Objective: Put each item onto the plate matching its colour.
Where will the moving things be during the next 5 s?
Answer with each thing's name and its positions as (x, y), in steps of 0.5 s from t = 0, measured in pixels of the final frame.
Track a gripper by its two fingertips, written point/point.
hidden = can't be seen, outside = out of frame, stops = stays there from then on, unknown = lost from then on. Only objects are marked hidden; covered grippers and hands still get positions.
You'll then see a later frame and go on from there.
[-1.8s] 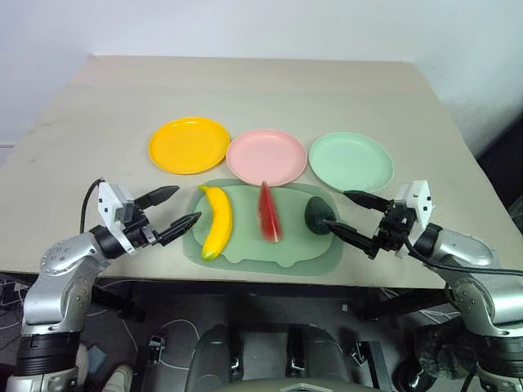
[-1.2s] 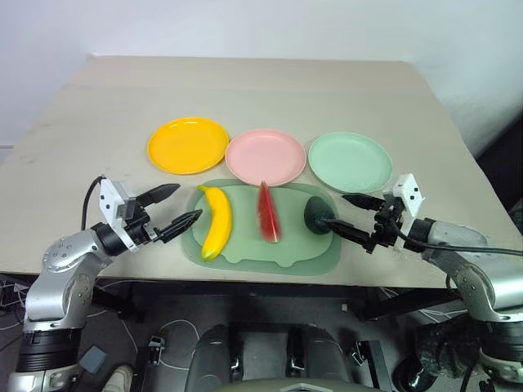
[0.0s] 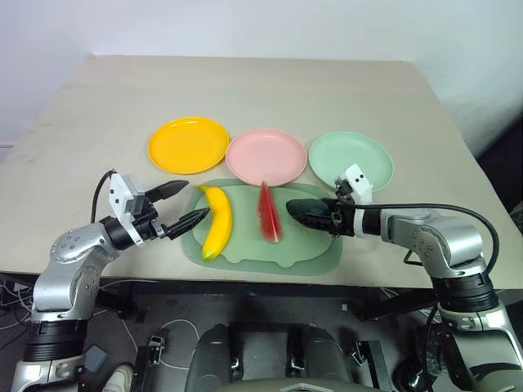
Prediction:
dark green avocado: (308, 212) (324, 167) (340, 157) (344, 157) (348, 157) (348, 157) (345, 156) (346, 156) hidden hidden hidden
red watermelon slice: (269, 214) (269, 214) (269, 214) (269, 214) (269, 214) (269, 214) (267, 215) (263, 219) (262, 187) (255, 158) (253, 152)
left gripper: (189, 182)/(210, 209) (187, 184)/(209, 211) (186, 184)/(208, 210) (188, 183)/(211, 209) (191, 182)/(214, 209) (194, 182)/(217, 209) (196, 187)/(218, 216) (194, 190)/(214, 219) (190, 191)/(210, 218) (185, 191)/(208, 218) (182, 190)/(206, 217)
right gripper: (302, 201)/(291, 216) (317, 159)/(310, 174) (335, 149)/(328, 163) (315, 168)/(303, 180) (296, 186)/(277, 198) (279, 204)/(254, 215) (274, 211)/(250, 226) (270, 214)/(251, 229) (271, 181)/(254, 196) (263, 152)/(247, 166) (264, 140)/(242, 155)

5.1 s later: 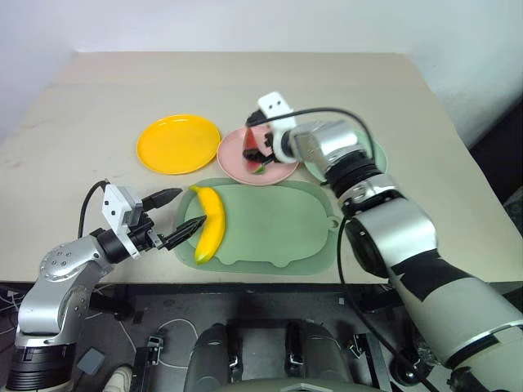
red watermelon slice: (254, 152) (254, 155) (258, 156) (262, 155) stops
yellow banana: (211, 224) (211, 224) (213, 222) (217, 222) (218, 222) (220, 210) (215, 172) (191, 142) (182, 142) (186, 145) (187, 145)
left gripper: (182, 190)/(206, 216) (177, 181)/(205, 205) (175, 179)/(207, 197) (185, 203)/(224, 208) (194, 211)/(236, 213) (203, 206)/(233, 207) (201, 173)/(228, 174) (177, 140)/(204, 140) (168, 137)/(193, 137) (162, 118)/(201, 118) (201, 152)/(233, 170)
right gripper: (266, 137)/(243, 154) (299, 125)/(273, 144) (300, 175)/(279, 204) (301, 181)/(281, 213) (307, 173)/(284, 202) (310, 170)/(286, 197) (305, 172)/(282, 199) (301, 170)/(278, 197) (297, 167)/(273, 193) (298, 164)/(273, 191) (308, 168)/(283, 193)

